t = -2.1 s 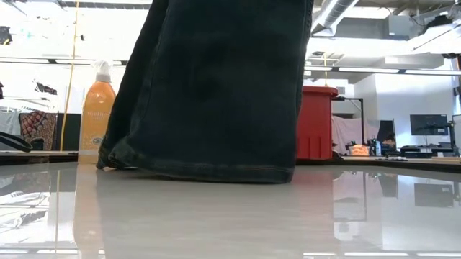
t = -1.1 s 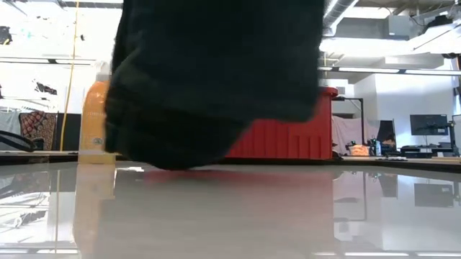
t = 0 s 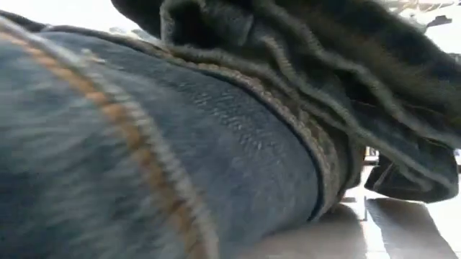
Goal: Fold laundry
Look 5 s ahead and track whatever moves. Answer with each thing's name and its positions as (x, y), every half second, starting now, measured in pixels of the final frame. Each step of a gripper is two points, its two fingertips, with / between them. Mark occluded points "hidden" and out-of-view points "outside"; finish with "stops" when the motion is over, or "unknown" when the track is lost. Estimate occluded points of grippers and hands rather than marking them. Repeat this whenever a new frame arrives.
dark blue jeans: (209, 129) (217, 91) (212, 80) (201, 85) (168, 75) (161, 76) (153, 68) (137, 57) (165, 83) (192, 109) (215, 129)

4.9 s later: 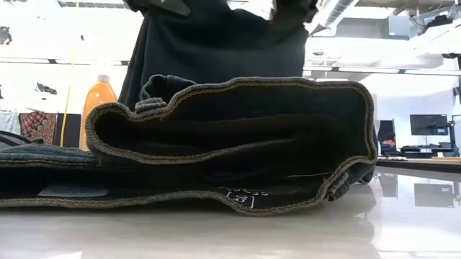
dark blue jeans: (215, 129) (215, 129) (216, 129) (216, 129) (215, 129) (215, 128) (219, 140) (225, 156) (264, 149) (290, 141) (290, 149)
left gripper: (189, 11)/(186, 16) outside outside outside outside outside outside outside (149, 70)/(125, 87) (195, 65)/(169, 86) (225, 109)/(212, 118)
right gripper: (270, 40)/(276, 42) outside outside outside outside outside outside (249, 144)/(259, 147) (307, 108)/(318, 110) outside (382, 128)/(392, 129)

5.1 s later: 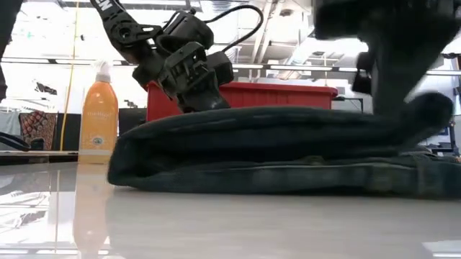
dark blue jeans: (290, 151) (344, 160) (344, 160) (344, 158) (342, 162) (341, 162) (357, 157) (367, 153) (367, 153) (372, 153) (375, 153)
left gripper: (225, 125)/(218, 129) (225, 106)/(210, 120) (279, 54)/(243, 74) (287, 127)/(277, 134) (279, 117)/(269, 124) (251, 34)/(251, 54) (222, 22)/(224, 39) (199, 14)/(203, 31) (184, 13)/(191, 30) (179, 19)/(188, 34) (190, 24)/(194, 38)
right gripper: (382, 128)/(392, 129) outside (349, 53)/(403, 45) (426, 115)/(437, 117) (392, 111)/(400, 112) (333, 56)/(375, 59) (371, 107)/(392, 108) (368, 130)/(374, 130) (371, 120)/(377, 120) (388, 141)/(395, 141) (398, 154)/(406, 155)

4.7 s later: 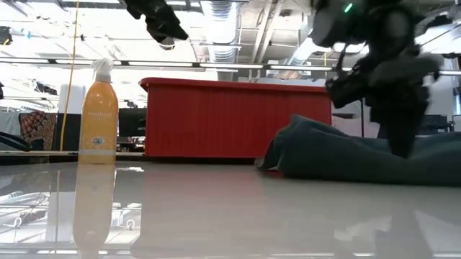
green crinkled garment: hidden hidden hidden hidden hidden hidden hidden hidden hidden (255, 94) (270, 68)
left gripper: (180, 24)/(189, 37) (197, 24)/(197, 39) (197, 29)/(195, 43) (195, 33)/(192, 48) (191, 36)/(187, 50) (196, 31)/(193, 45) (200, 17)/(198, 35) (198, 9)/(195, 29) (191, 10)/(191, 24) (183, 14)/(186, 21) (179, 5)/(185, 20)
right gripper: (398, 158)/(406, 158) (398, 152)/(406, 153) (347, 150)/(354, 151) (303, 149)/(311, 149) (302, 121)/(316, 123) (289, 51)/(322, 56) (271, 50)/(307, 60) (261, 77)/(278, 83) (258, 69)/(268, 73) (255, 52)/(262, 55) outside

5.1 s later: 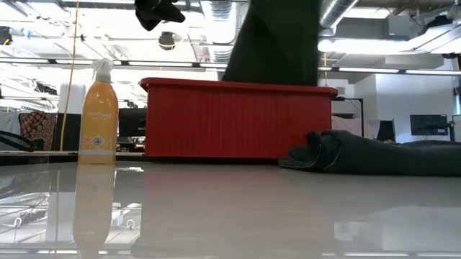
green crinkled garment: (274, 61) (342, 54) (310, 68) (353, 97) (355, 97) (346, 99) (307, 99) (195, 104) (96, 121) (103, 137) (109, 152)
left gripper: (179, 2)/(185, 20) (182, 11)/(184, 19) (205, 9)/(194, 24) outside outside outside outside outside outside outside outside
right gripper: outside outside outside outside outside outside outside outside (286, 71)/(293, 71) (265, 105)/(273, 106) (244, 139)/(252, 141)

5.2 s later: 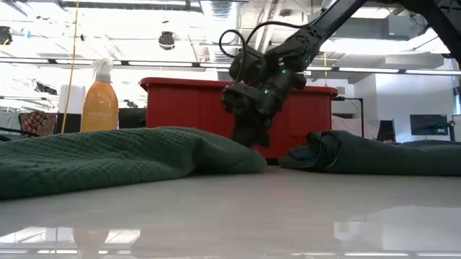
green crinkled garment: (112, 158) (153, 119) (194, 80) (213, 78) (196, 96) (234, 157) (242, 173) (237, 176) (234, 178) stops
right gripper: (236, 153)/(244, 155) outside outside outside (372, 24)/(379, 26) outside outside outside (242, 122)/(253, 130) (231, 124)/(241, 135) (215, 146)/(226, 153)

